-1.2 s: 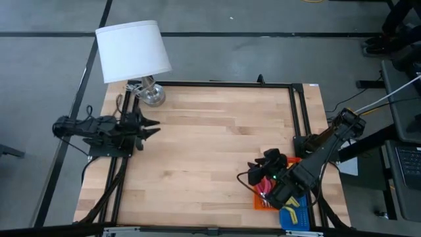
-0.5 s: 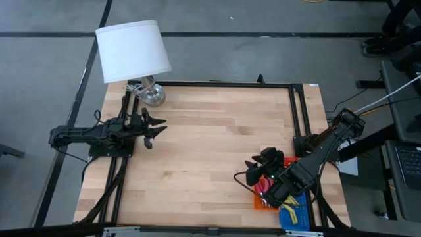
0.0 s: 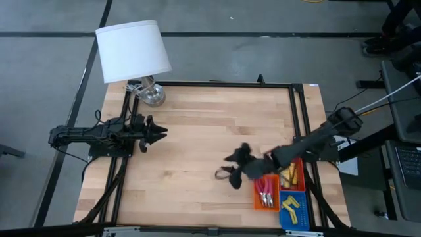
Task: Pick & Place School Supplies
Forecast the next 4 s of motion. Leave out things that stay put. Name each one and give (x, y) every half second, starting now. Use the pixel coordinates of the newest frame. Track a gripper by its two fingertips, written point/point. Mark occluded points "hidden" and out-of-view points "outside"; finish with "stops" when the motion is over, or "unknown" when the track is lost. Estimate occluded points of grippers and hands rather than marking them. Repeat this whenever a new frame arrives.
robot's right gripper: (222, 166)/(226, 159) (232, 144)/(232, 135) (253, 136)/(255, 128) (261, 131)/(263, 123) (265, 142)/(264, 134) stops

